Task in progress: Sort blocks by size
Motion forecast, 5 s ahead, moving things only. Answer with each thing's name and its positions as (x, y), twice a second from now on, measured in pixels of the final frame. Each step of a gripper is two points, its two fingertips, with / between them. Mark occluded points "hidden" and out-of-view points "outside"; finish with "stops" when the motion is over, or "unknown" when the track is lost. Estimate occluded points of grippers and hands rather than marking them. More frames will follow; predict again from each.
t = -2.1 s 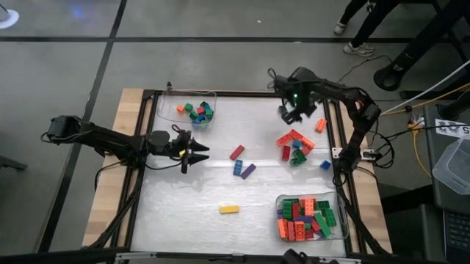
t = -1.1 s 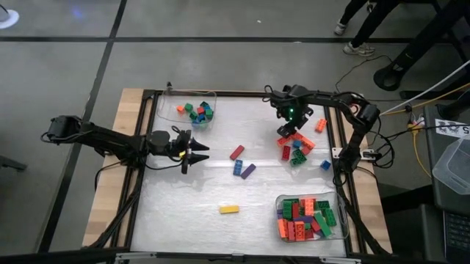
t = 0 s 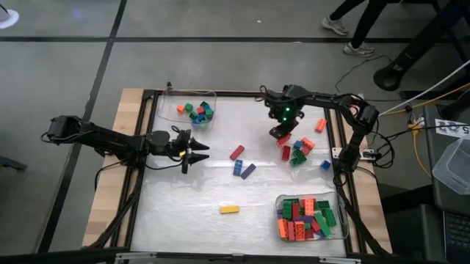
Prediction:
long orange brick: (288, 134) hidden hidden (304, 207) (304, 207) (304, 207) (304, 207) (304, 207) (304, 207) (304, 207) hidden
long orange brick: (283, 139) (283, 139) (283, 139) (283, 139) (283, 139) (283, 140) (283, 140) (283, 152) (284, 172) (285, 192) (290, 207)
robot's right gripper: (284, 138)/(288, 134) (282, 179)/(285, 172) (303, 220)/(305, 211) (299, 211)/(302, 198) (279, 156)/(278, 144) (285, 144)/(282, 134) (286, 143)/(282, 134) (285, 147)/(283, 141) (275, 158)/(273, 152) (280, 199)/(278, 193) (294, 209)/(293, 199)

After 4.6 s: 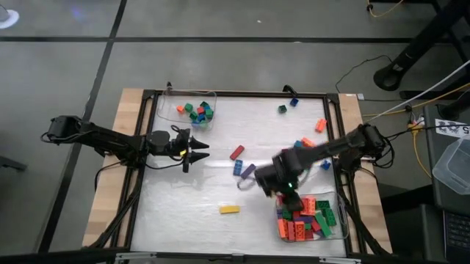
long orange brick: (285, 197) (292, 210) (294, 213) stops
long red brick: (286, 156) (286, 156) (286, 156) (286, 156) (286, 156) (286, 156) (283, 155) (274, 163) (261, 183) (292, 216) (297, 217)
robot's right gripper: (287, 204)/(285, 197) (295, 209)/(293, 199) (286, 171)/(288, 163) (289, 159)/(294, 154) (284, 155)/(290, 151) (285, 152)/(292, 149) (280, 156)/(287, 153) (271, 160)/(273, 159) (257, 183)/(257, 182) (287, 216)/(287, 214) (294, 217)/(296, 211)

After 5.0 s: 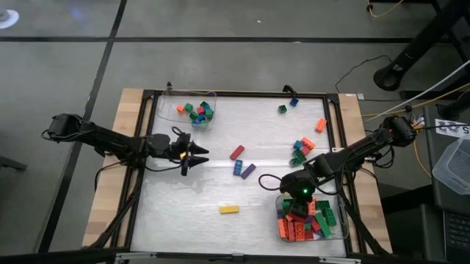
long red brick: (236, 152) (236, 152) (236, 152) (236, 152) (236, 152) (236, 152) hidden hidden hidden hidden (281, 191)
robot's left gripper: (209, 153)/(209, 160) (220, 170)/(217, 178) (258, 198)/(255, 208) (290, 209)/(288, 221) (291, 207)/(290, 217) (280, 187)/(281, 197) (236, 151)/(241, 158) (235, 146)/(240, 151) (235, 150)/(240, 156) (237, 151)/(239, 154) (272, 171)/(272, 174)
robot's right gripper: (294, 217)/(296, 211) (292, 216)/(294, 208) (295, 210)/(297, 200) (292, 212)/(293, 201) (293, 213)/(294, 202) (295, 213)/(296, 202) (293, 210)/(294, 199) (293, 210)/(293, 199) (291, 205)/(291, 194) (298, 171)/(301, 159) (304, 164)/(307, 154)

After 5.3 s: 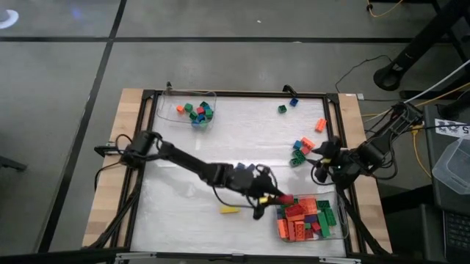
long red brick: (284, 199) (289, 208) (289, 202) stops
long orange brick: (308, 143) (308, 143) (308, 143) (308, 143) (308, 143) (310, 145) (312, 153) (315, 168) (321, 204) (326, 226) (325, 229)
robot's left gripper: (284, 195)/(284, 200) (288, 204)/(288, 211) (289, 200)/(288, 210) (289, 200)/(288, 209) (289, 200)/(288, 209) (289, 200)/(288, 209) (286, 186)/(286, 195) (257, 174)/(259, 183) (250, 172)/(252, 181) (239, 167)/(242, 174) (235, 166)/(240, 171)
robot's right gripper: (307, 161)/(311, 152) (305, 153)/(311, 147) (311, 148)/(318, 143) (306, 143)/(313, 137) (306, 146)/(313, 140) (303, 145)/(305, 143) (309, 150)/(312, 147) (308, 165)/(309, 162) (315, 204)/(315, 198) (318, 218)/(318, 210) (312, 218)/(312, 210)

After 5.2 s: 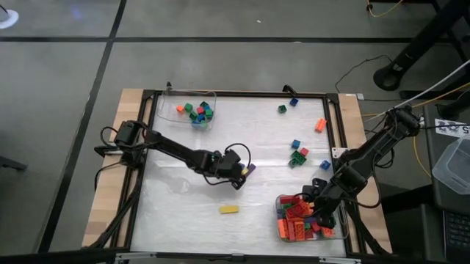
long blue brick: (239, 170) (240, 170) (241, 171) (242, 170) (252, 171) (264, 177) (280, 202) (284, 212) stops
long purple brick: (248, 171) (248, 171) (249, 171) (251, 180) (252, 182) (252, 182) hidden (252, 182) (252, 182) hidden (252, 182)
robot's left gripper: (235, 167)/(240, 172) (237, 170)/(242, 176) (237, 170)/(242, 176) (236, 170)/(240, 177) (240, 170)/(242, 175) (263, 176)/(264, 181) (280, 202)/(279, 209) (284, 211)/(283, 220) (285, 209)/(284, 218) (263, 187)/(263, 195) (250, 178)/(250, 186)
robot's right gripper: (311, 217)/(311, 209) (311, 217)/(310, 209) (311, 217)/(310, 209) (308, 219)/(307, 211) (307, 219)/(306, 211) (306, 220)/(304, 212) (293, 211)/(290, 202) (288, 203)/(286, 193) (283, 210)/(280, 201) (288, 213)/(285, 204) (288, 213)/(285, 204)

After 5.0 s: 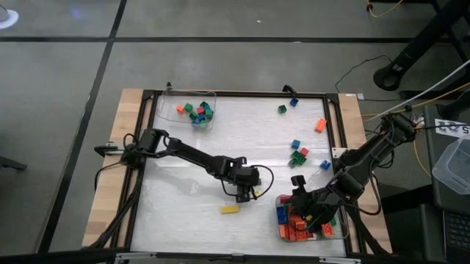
long purple brick: (252, 182) (252, 182) (269, 197) (285, 204) (284, 207) stops
robot's left gripper: (250, 178)/(250, 186) (250, 182)/(250, 186) (263, 196)/(263, 200) (285, 204)/(284, 210) (285, 201)/(284, 210) (273, 187)/(272, 195) (256, 169)/(256, 178) (239, 167)/(240, 175) stops
robot's right gripper: (288, 213)/(285, 204) (290, 216)/(287, 207) (293, 214)/(289, 205) (285, 205)/(283, 196) (288, 210)/(285, 200) (299, 181)/(300, 173) (302, 160)/(305, 153) (293, 151)/(298, 147) (295, 153)/(300, 150) stops

